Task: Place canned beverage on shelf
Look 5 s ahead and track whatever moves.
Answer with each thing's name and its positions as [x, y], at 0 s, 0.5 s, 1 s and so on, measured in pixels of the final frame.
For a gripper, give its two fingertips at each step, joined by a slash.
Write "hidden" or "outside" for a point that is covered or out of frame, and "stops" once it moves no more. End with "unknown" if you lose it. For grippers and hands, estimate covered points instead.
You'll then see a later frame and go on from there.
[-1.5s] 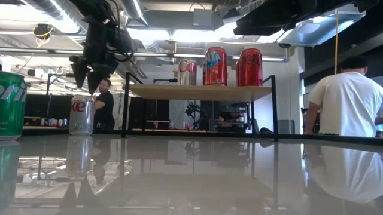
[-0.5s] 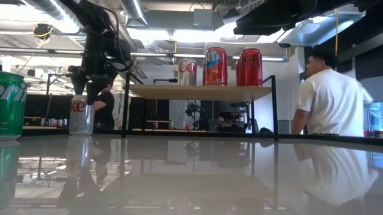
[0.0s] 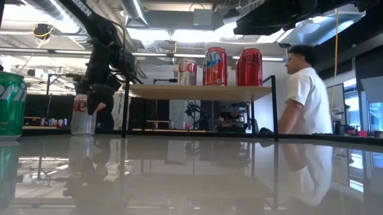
silver Diet Coke can: [84, 114] [87, 92] [91, 71] [98, 60] [110, 65] [133, 98] [135, 103] stops
robot's left gripper: [82, 109]/[91, 115] [86, 102]/[92, 106] [89, 70]/[95, 70] [96, 54]/[98, 45] [114, 66]/[111, 53] [133, 100]/[131, 91] [141, 98]/[135, 86] [151, 87]/[144, 72] [143, 43]/[130, 30] [110, 53]/[88, 36] [113, 94]/[94, 86]
robot's right gripper: [236, 25]/[233, 32] [236, 25]/[233, 32] [235, 26]/[234, 33] [237, 22]/[233, 32] [228, 52]/[224, 60] [224, 77]/[221, 83] [223, 78]/[220, 84] [223, 77]/[220, 83] [224, 74]/[219, 83] [199, 61]/[196, 75] [152, 85]/[163, 91]

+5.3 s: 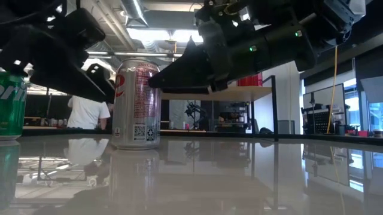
silver Diet Coke can: [136, 104] [145, 104] [146, 105] [146, 105] [148, 105] [149, 106] [152, 106] [154, 106] [154, 106] [155, 106] [162, 91]
robot's left gripper: [123, 103]/[104, 99] [124, 110]/[95, 100] [116, 108]/[76, 93] [129, 108]/[105, 101] [122, 103]/[85, 88] [124, 107]/[107, 104] [129, 100]/[95, 92] [122, 112]/[95, 106] [133, 105]/[115, 103] [137, 99]/[119, 96] [137, 98]/[118, 94]
robot's right gripper: [150, 83]/[163, 90] [157, 95]/[170, 96] [174, 96]/[181, 96] [161, 88]/[173, 91] [184, 94]/[194, 90] [163, 45]/[177, 61] [167, 93]/[180, 93] [166, 47]/[180, 62] [153, 59]/[170, 72] [137, 76]/[157, 86] [136, 82]/[154, 87]

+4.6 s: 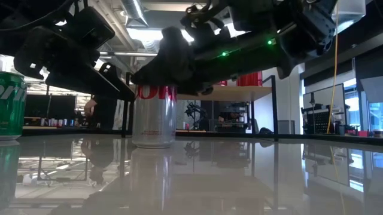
silver Diet Coke can: [155, 106] [163, 88] [171, 69] [180, 50] [182, 58] [184, 64] [187, 66] stops
robot's left gripper: [138, 98]/[119, 95] [135, 97]/[115, 93] [132, 97]/[109, 92] stops
robot's right gripper: [134, 78]/[154, 87] [137, 81]/[155, 85] [155, 25]/[172, 29] [166, 33]/[182, 35] [171, 46]/[185, 48] [173, 51]/[188, 52] [174, 55]/[191, 55] [173, 51]/[191, 52] [174, 44]/[192, 45] [180, 36]/[196, 30] [185, 74]/[190, 70]

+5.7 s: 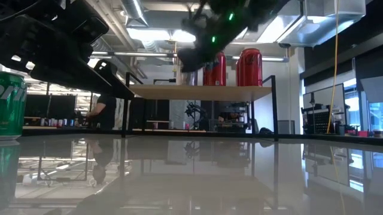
green Sprite can: [8, 106] [8, 106] [8, 106] [8, 106] [8, 106] [8, 106] [8, 106] [8, 106] [9, 106] [31, 88] [99, 45]
robot's left gripper: [133, 96]/[110, 90] [135, 87]/[107, 76] [131, 71]/[102, 59] [149, 29]/[128, 4] [137, 31]/outside [65, 55]/[54, 53] [40, 65]/[24, 62] [17, 83]/[1, 83] [6, 94]/outside [30, 84]/[17, 82] [97, 30]/[92, 18]
robot's right gripper: [182, 71]/[187, 68] [193, 51]/[195, 49] [210, 29]/[209, 31] [213, 38]/[212, 39] [213, 38]/[212, 40] [218, 48]/[216, 49] stops

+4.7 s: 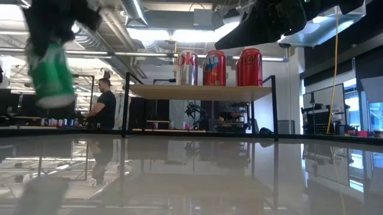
green Sprite can: [50, 73] [124, 31] [150, 32] [135, 62] [99, 103] [98, 107] stops
robot's left gripper: [48, 66]/[39, 59] [122, 21]/[119, 9] [149, 37]/[148, 33] [136, 51]/[126, 43] [104, 95]/[88, 91] [107, 97]/[90, 93] [119, 57]/[105, 51] [113, 54]/[100, 46] [111, 77]/[98, 74] [113, 84]/[100, 83] [119, 70]/[106, 66]
robot's right gripper: [216, 46]/[215, 47] [217, 47]/[216, 49] [219, 53]/[218, 54] [219, 59]/[219, 59] [222, 65]/[221, 65] stops

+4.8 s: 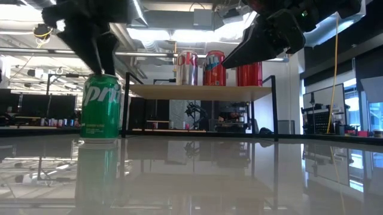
green Sprite can: [101, 108] [101, 108] [101, 108] [100, 108] [99, 108] [117, 75] [140, 33] [150, 42] [158, 62] [163, 67] [165, 69]
robot's left gripper: [114, 78]/[101, 75] [123, 69]/[112, 63] [120, 69]/[108, 65] [114, 86]/[102, 83] [108, 98]/[97, 96] [122, 61]/[113, 56] [141, 21]/[138, 15] [157, 32]/[157, 30] [158, 57]/[159, 55] [162, 66]/[163, 63] [164, 69]/[165, 66]
robot's right gripper: [223, 66]/[222, 66] [223, 66]/[221, 65] [223, 66]/[221, 65] [223, 66]/[221, 65] [223, 66]/[221, 65] [222, 65]/[221, 65] [222, 65]/[221, 64] [220, 62]/[219, 61] [220, 62]/[219, 61] [217, 78]/[216, 76] [215, 81]/[214, 79]

